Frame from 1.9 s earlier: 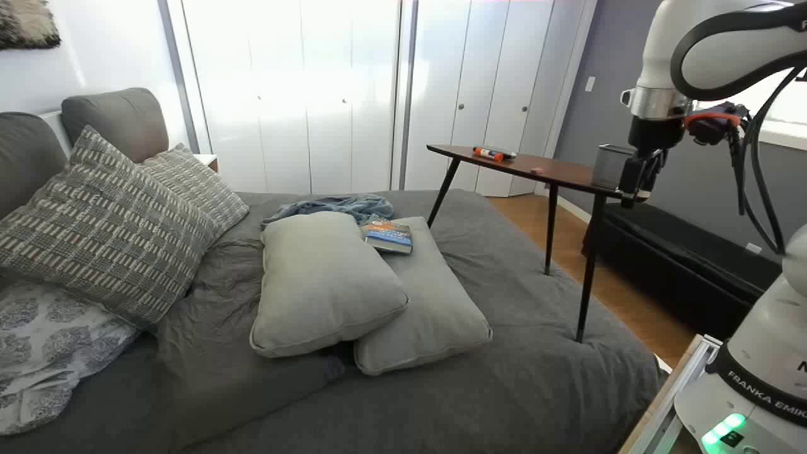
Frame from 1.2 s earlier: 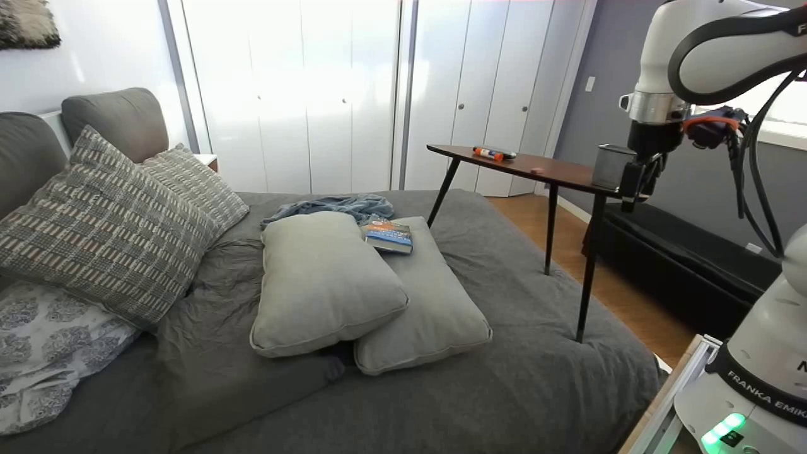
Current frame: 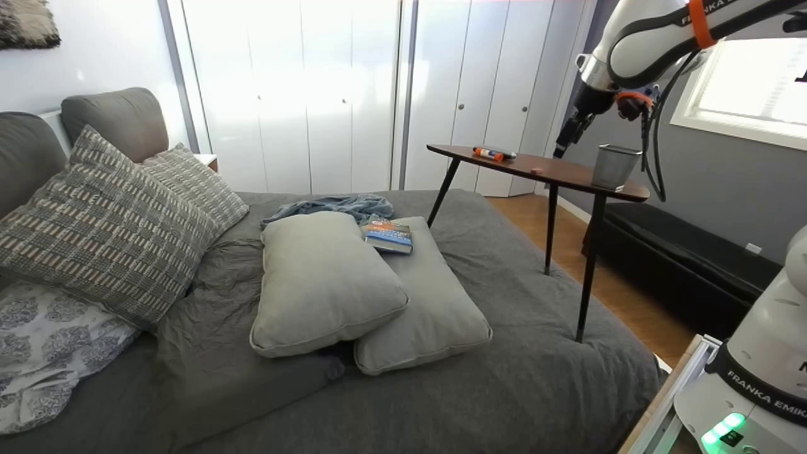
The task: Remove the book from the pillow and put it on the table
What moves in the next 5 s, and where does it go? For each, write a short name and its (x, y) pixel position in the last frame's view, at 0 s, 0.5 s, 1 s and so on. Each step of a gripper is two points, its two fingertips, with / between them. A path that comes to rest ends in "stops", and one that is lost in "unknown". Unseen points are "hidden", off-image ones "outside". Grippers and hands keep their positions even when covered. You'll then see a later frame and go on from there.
gripper: (572, 142)/(558, 155) (570, 141)/(556, 155) (558, 134)/(541, 146) (501, 139)/(490, 153) (458, 171)/(450, 184) (456, 172)/(447, 186) (444, 201)/(436, 221) (425, 211)/(419, 235) (418, 222)/(413, 246) (420, 221)/(413, 245) (415, 229)/(405, 253)

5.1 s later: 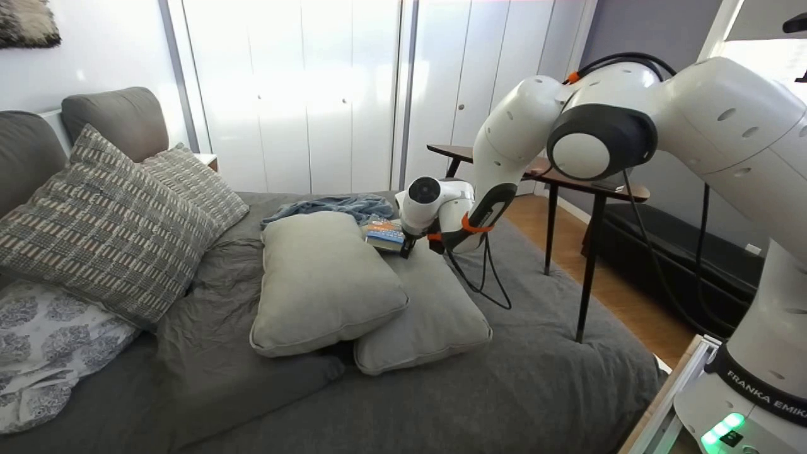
gripper: (414, 230)/(405, 253) (405, 232)/(396, 255) (397, 235)/(389, 258) (397, 228)/(391, 252) (394, 215)/(388, 238) (391, 215)/(388, 227) (391, 204)/(388, 212) (383, 152)/(378, 161) (411, 125)/(405, 134) (474, 124)/(469, 134) (509, 110)/(504, 120)

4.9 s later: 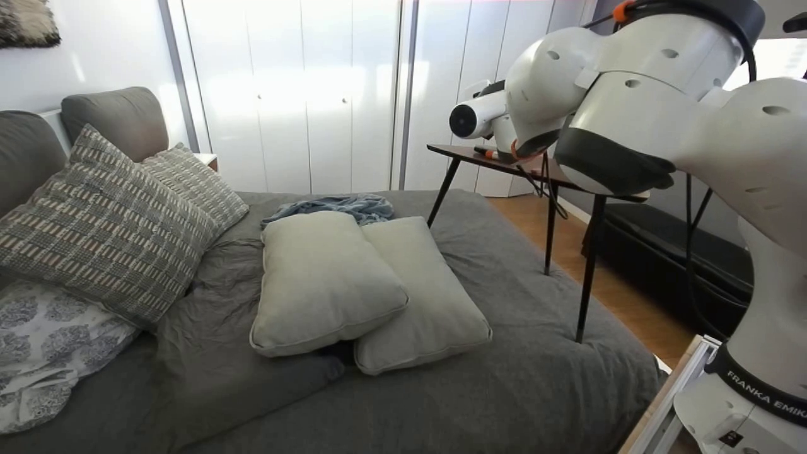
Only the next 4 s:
blue and orange book: hidden hidden hidden hidden (549, 130) (559, 142) (569, 150) (563, 157) (559, 163)
gripper: (506, 108)/(501, 119) (514, 118)/(509, 128) (520, 122)/(516, 132) (540, 107)/(536, 118) (544, 115)/(539, 125) (558, 128)/(554, 138) (568, 134)/(564, 144) (571, 137)/(562, 155) (554, 120)/(540, 143)

